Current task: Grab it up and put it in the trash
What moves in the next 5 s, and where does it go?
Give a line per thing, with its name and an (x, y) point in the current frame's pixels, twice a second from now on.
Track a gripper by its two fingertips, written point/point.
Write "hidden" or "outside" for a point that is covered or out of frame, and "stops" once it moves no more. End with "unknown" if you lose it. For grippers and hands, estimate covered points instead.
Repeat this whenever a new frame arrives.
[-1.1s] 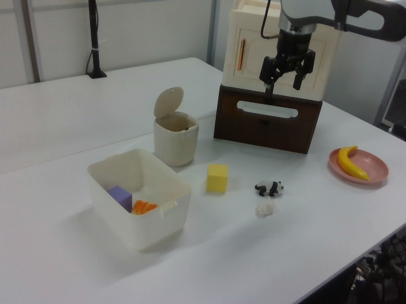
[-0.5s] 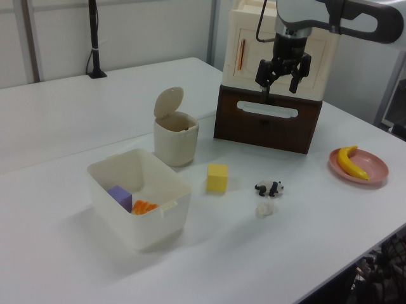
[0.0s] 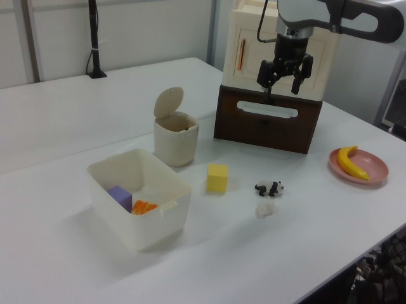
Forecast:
crumpled white paper ball: (265, 208) (265, 208) (265, 208) (265, 208) (265, 208) (265, 208) (264, 207) (262, 202) (252, 178) (217, 129) (196, 120)
gripper: (293, 93)/(267, 99) (274, 117)/(247, 120) (279, 144)/(251, 148) (281, 168)/(254, 173) (276, 187)/(250, 192) (274, 197)/(248, 203) (276, 202)/(251, 208) (267, 207)/(255, 210) (248, 187)/(245, 187) (209, 134)/(207, 134) (190, 126)/(188, 126)

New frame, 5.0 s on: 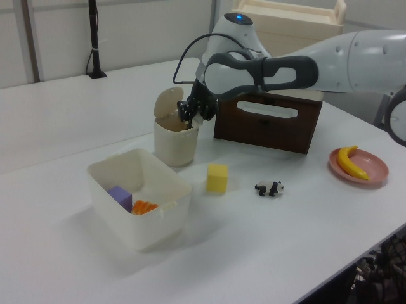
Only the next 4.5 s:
crumpled white paper ball: (197, 120) (187, 109) (181, 105) (178, 109) hidden hidden hidden hidden hidden hidden
gripper: (191, 127)/(188, 127) (181, 113)/(178, 114) (175, 107)/(172, 107) (176, 110)/(169, 110) (187, 106)/(163, 108) (196, 98)/(173, 100) (249, 98)/(222, 104) (291, 95)/(263, 100) (295, 97)/(268, 102) (292, 100)/(265, 105)

